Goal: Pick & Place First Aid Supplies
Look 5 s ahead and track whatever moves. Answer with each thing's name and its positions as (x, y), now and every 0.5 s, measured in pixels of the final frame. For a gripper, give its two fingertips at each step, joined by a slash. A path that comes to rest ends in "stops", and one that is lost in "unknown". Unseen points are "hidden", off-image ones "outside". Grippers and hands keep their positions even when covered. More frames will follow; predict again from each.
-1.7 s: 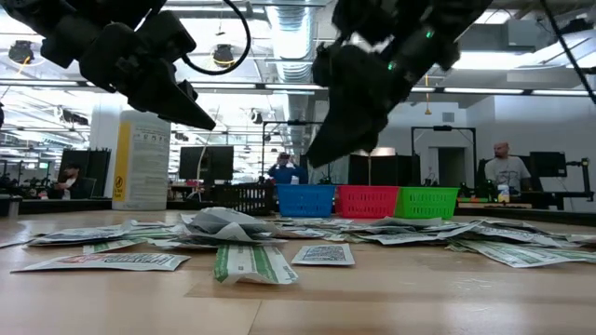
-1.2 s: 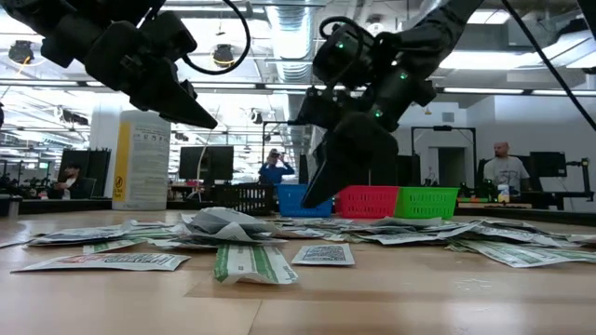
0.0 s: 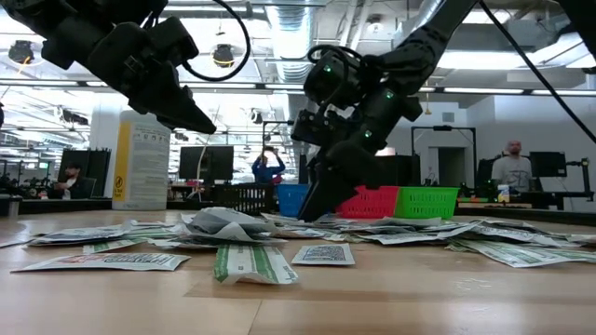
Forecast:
white first aid packet: (291, 221) (291, 218) (291, 216) (288, 211) (282, 199) (276, 188) (272, 176) (268, 167) (264, 163) (262, 160) (259, 158)
robot's left gripper: (214, 131)/(210, 126) (214, 131)/(210, 126) (216, 128)/(212, 124) (217, 127)/(213, 122) (217, 128)/(213, 123) (217, 127)/(213, 123) (219, 131)/(217, 125) (227, 132)/(230, 119) (236, 151)/(241, 137) (249, 162)/(254, 148) (250, 160)/(255, 146)
robot's right gripper: (308, 245)/(305, 242) (303, 214)/(302, 213) (292, 166)/(292, 166) (308, 227)/(307, 226) (315, 233)/(315, 233) (302, 209)/(302, 209) (280, 169)/(280, 169) (277, 166)/(277, 166) (274, 163)/(274, 163) (272, 161)/(272, 161) (269, 158)/(269, 158)

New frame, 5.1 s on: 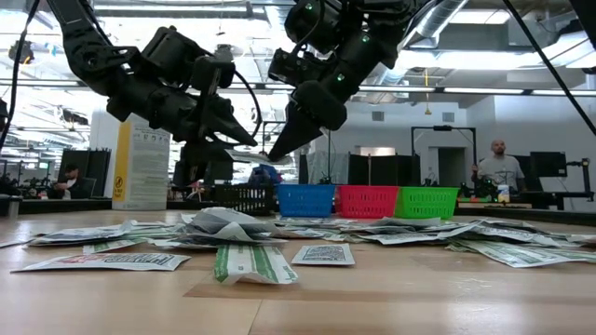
white first aid packet: (259, 157) (259, 157) (260, 157) (260, 157) (260, 159) (260, 159) (261, 156) (265, 146) (259, 99) (242, 92) (232, 116)
robot's left gripper: (250, 161)/(255, 146) (250, 159)/(254, 147) (252, 154)/(252, 153) (251, 155)/(251, 154) (250, 157)/(250, 156) (250, 158)/(250, 157) (251, 153)/(252, 153) (254, 150)/(254, 149) (260, 95)/(260, 95) (235, 84)/(235, 84) (242, 138)/(242, 137)
robot's right gripper: (269, 158)/(269, 158) (270, 158)/(270, 158) (269, 158)/(269, 158) (270, 159)/(270, 158) (288, 151)/(289, 148) (312, 108)/(313, 108) (353, 90)/(355, 93) (389, 99)/(392, 105) (397, 110)/(401, 116) (392, 98)/(395, 105) (391, 98)/(395, 105)

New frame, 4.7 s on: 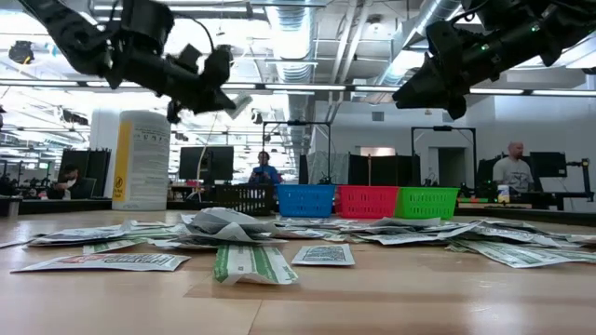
white first aid packet: (235, 104) (231, 124) (227, 144) hidden hidden hidden hidden hidden hidden hidden hidden
robot's left gripper: (235, 108)/(236, 107) (244, 150)/(245, 149) (244, 152)/(248, 148) (246, 153)/(251, 148) (258, 127)/(261, 122) (239, 64)/(237, 55) (223, 45)/(218, 34) (211, 26)/(202, 12) (202, 22)/(194, 6) (197, 46)/(191, 28) (197, 39)/(191, 21)
robot's right gripper: (391, 98)/(395, 105) (391, 98)/(395, 105) (391, 98)/(395, 105) (392, 99)/(395, 106) (392, 95)/(395, 102) (402, 85)/(401, 95) (447, 67)/(437, 78) (583, 114)/(559, 126) outside outside outside

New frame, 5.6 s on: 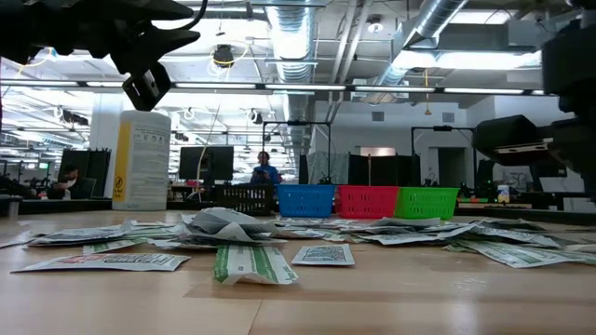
white first aid packet: (588, 247) (563, 205) (490, 157) (351, 84) (292, 20) hidden hidden hidden hidden hidden hidden
robot's left gripper: (198, 36)/(192, 17) (198, 34)/(192, 15) (199, 29)/(193, 10) (202, 27)/(194, 9) (205, 26)/(198, 10) (214, 11)/outside outside outside outside outside outside
robot's right gripper: outside outside (488, 154)/(488, 154) (341, 70)/(341, 70) outside outside outside outside outside stops

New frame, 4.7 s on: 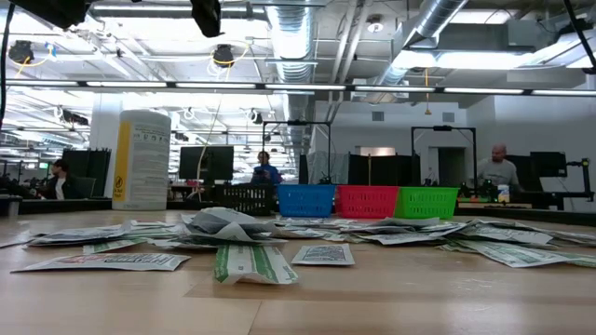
white first aid packet: hidden hidden hidden hidden hidden (247, 88) (246, 148) (254, 157) (257, 165) hidden hidden
robot's left gripper: outside outside outside outside outside (252, 102)/(252, 102) (254, 160)/(254, 160) (254, 161)/(254, 160) (252, 163)/(256, 157) (250, 166)/(257, 154) (259, 160)/(263, 146)
robot's right gripper: outside outside outside outside (294, 47)/(291, 69) (294, 78)/(298, 95) (291, 81)/(297, 97) (291, 80)/(297, 96) (291, 81)/(297, 96) (291, 80)/(297, 96) (291, 75)/(296, 92)

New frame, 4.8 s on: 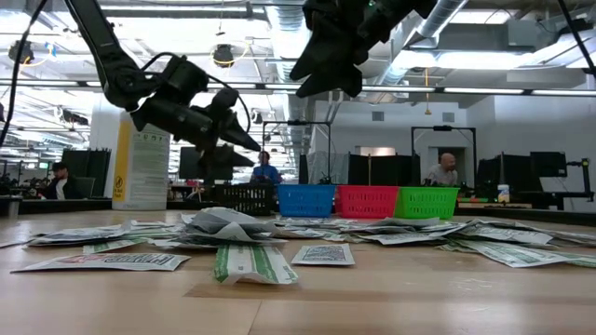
green-striped white bandage packet: (326, 224) (326, 224) (326, 224) (326, 224) (326, 224) (326, 224) (326, 224) (326, 223) (327, 221) (319, 211) (294, 172)
robot's left gripper: (254, 163)/(260, 149) (268, 138)/(269, 124) (270, 57)/(266, 42) outside outside outside outside stops
robot's right gripper: (291, 79)/(297, 95) (292, 69)/(296, 87) (312, 93)/(314, 103) (333, 149)/(334, 153) (332, 174)/(333, 175) (339, 228)/(339, 225) (339, 228)/(341, 226) (342, 229)/(342, 228) (342, 230)/(342, 230) (336, 216)/(336, 216) (302, 172)/(302, 172)

